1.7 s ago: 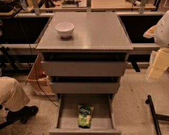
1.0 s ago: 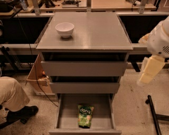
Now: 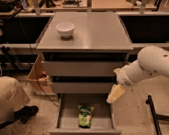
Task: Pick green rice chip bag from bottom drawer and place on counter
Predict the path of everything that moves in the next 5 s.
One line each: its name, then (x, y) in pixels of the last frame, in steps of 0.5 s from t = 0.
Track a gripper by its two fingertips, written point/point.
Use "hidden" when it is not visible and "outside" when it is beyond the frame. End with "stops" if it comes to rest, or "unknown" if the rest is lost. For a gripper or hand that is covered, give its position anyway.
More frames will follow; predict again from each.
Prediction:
robot gripper: (109, 102)/(114, 71) (99, 108)/(105, 81) (94, 112)/(101, 87) (91, 116)/(100, 92) (88, 119)/(99, 97) (89, 122)/(98, 101) (87, 124)/(95, 105) (87, 124)/(95, 105) (85, 123)/(94, 105) (82, 122)/(91, 105) (80, 120)/(90, 104)

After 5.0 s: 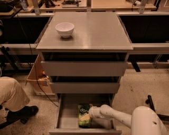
green rice chip bag: (86, 116) (86, 116) (85, 116) (84, 116) (84, 115) (88, 112) (95, 109) (98, 110) (97, 112) (100, 111) (103, 111)
robot gripper: (80, 120)/(90, 104) (78, 119)/(89, 103) (78, 118)/(87, 104) (78, 117)/(86, 107) (78, 115)/(84, 109) (83, 111)/(88, 105) (90, 108)/(95, 102) (94, 109)/(98, 102) (93, 110)/(97, 103) (96, 111)/(99, 102) (99, 111)/(101, 101)

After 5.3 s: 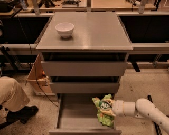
green rice chip bag: (104, 110) (107, 106) (108, 104) (110, 98) (116, 83) (116, 62) (115, 41) (109, 30) (103, 25) (101, 27) (99, 29)
robot gripper: (100, 110)/(102, 100) (102, 106)/(104, 96) (103, 105)/(105, 94) (105, 98)/(107, 88) (110, 84)/(113, 73) (110, 63)/(113, 52) (108, 44)/(111, 32) (104, 33)/(106, 20) (98, 27)/(101, 15) (96, 28)/(98, 18) (93, 30)/(96, 20)

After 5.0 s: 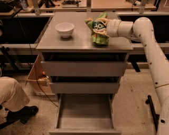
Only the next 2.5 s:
green rice chip bag: (99, 29) (98, 33) (96, 39) stops
robot gripper: (93, 30)/(96, 20) (92, 35)/(95, 18) (90, 44)/(96, 10) (97, 44)/(105, 6) (101, 45)/(109, 6) (103, 45)/(110, 7)

